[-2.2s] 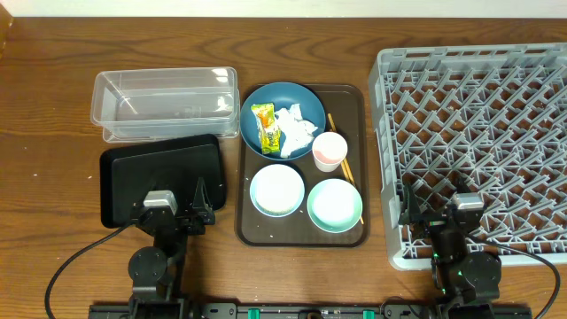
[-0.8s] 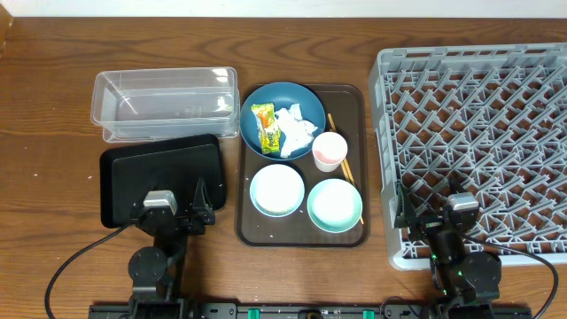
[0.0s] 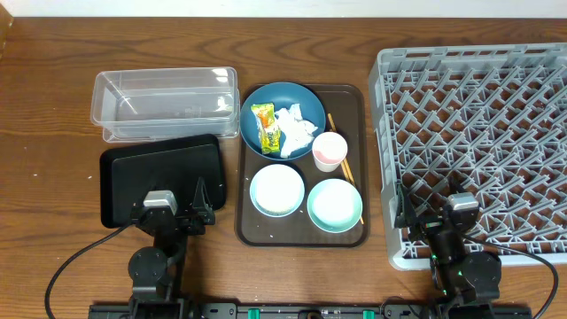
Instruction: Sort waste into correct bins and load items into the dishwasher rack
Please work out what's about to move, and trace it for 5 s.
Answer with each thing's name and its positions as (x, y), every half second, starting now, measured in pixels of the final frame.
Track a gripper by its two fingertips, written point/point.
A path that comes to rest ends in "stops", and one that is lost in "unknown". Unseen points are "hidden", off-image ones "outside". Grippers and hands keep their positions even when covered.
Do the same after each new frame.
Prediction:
robot's left gripper: (158, 182)/(201, 180) (158, 182)/(201, 180) (167, 190)/(208, 187) (177, 193)/(218, 190) (180, 192)/(221, 190) (187, 154)/(227, 153) (226, 126)/(264, 132) (248, 116)/(280, 123) (251, 114)/(281, 120) (256, 118)/(273, 120) (256, 101)/(264, 102)

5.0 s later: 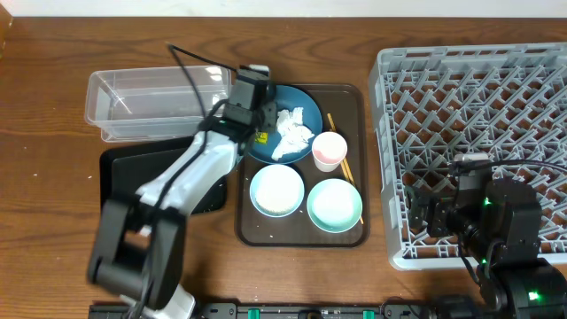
yellow snack wrapper: (261, 119) (217, 103) (186, 105) (186, 106) (187, 106) (187, 106) (187, 106) (187, 106) hidden (186, 103) (186, 103)
crumpled white napkin: (292, 133) (292, 133) (292, 133) (292, 133) (292, 133) (290, 132) (259, 115) (194, 84) (186, 104) stops
robot's left gripper: (256, 101)/(264, 102) (187, 70)/(198, 69) (170, 74)/(192, 69) (235, 112)/(263, 115) (261, 125)/(289, 130) (277, 132)/(285, 133) (264, 103)/(264, 103) (183, 77)/(186, 76) (178, 98)/(196, 95) (214, 165)/(252, 168) (219, 189)/(258, 192)

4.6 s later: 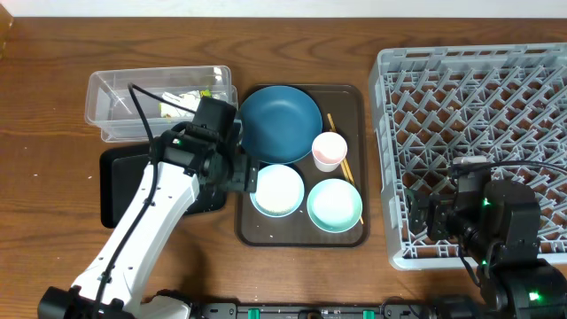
pink cup: (330, 152) (330, 152) (330, 152) (330, 152) (331, 152) (331, 152) (330, 154) (326, 156) (317, 139) (298, 120) (312, 144)
robot's left gripper: (216, 175)/(254, 179) (219, 191)/(257, 194) (214, 172)/(250, 174) (246, 135)/(280, 139) (278, 142)/(308, 149) (296, 141)/(325, 150) (301, 147)/(320, 152) (308, 150)/(311, 151) (307, 143)/(308, 143) (281, 122)/(281, 121) (295, 143)/(296, 143)
robot's right gripper: (406, 192)/(455, 188) (406, 192)/(455, 188) (406, 193)/(455, 188) (406, 194)/(455, 189) (406, 194)/(455, 189) (406, 194)/(455, 190) (406, 195)/(455, 191) (406, 195)/(455, 191) (417, 192)/(462, 191) (400, 177)/(445, 174) (347, 175)/(369, 151)

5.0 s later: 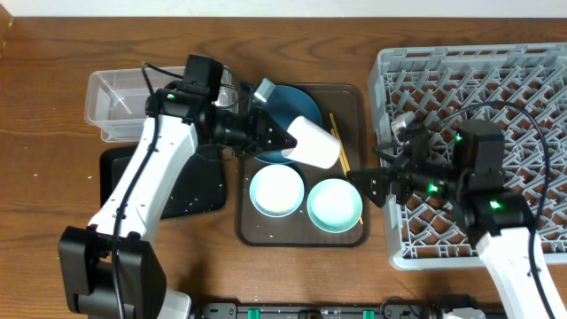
pink cup: (312, 144) (321, 143) (331, 142) (341, 145) (352, 153) (425, 149) (473, 163) (512, 182) (551, 200) stops
robot's left gripper: (295, 143)/(296, 143) (311, 139)/(312, 139) (321, 144)/(322, 144) (317, 146)/(325, 141) (259, 152)/(283, 147) (207, 148)/(237, 146) stops
robot's right gripper: (347, 175)/(369, 151) (340, 169)/(350, 140) (337, 162)/(342, 138) (337, 162)/(342, 143) (345, 164)/(358, 155) (419, 160)/(444, 162) (499, 159)/(526, 173) (546, 187)/outside (546, 191)/outside (537, 184)/(564, 212) (528, 154)/(553, 178)

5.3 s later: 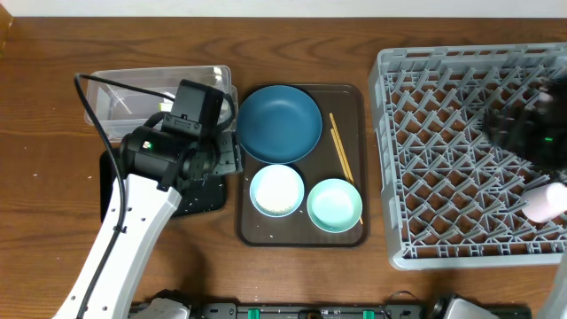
mint green bowl: (335, 206) (335, 206) (335, 206) (332, 203) (329, 193) (340, 173) (400, 116) hidden hidden hidden hidden
robot's right gripper: (471, 122)/(502, 133) (345, 156)/(370, 144) (332, 188)/(346, 181) (347, 188)/(352, 185) (352, 190)/(352, 190) (362, 162)/(362, 162) (480, 105)/(480, 105) outside outside outside outside

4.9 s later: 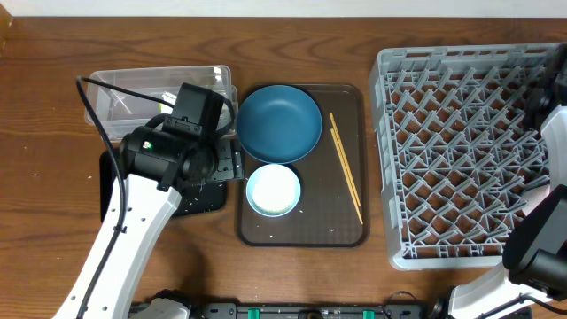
robot's right gripper: outside outside outside outside (553, 114)/outside (540, 119)/outside (522, 120)/(522, 120) (519, 128)/(519, 128) (559, 139)/(559, 139) (529, 126)/(529, 126) (515, 123)/(515, 123)

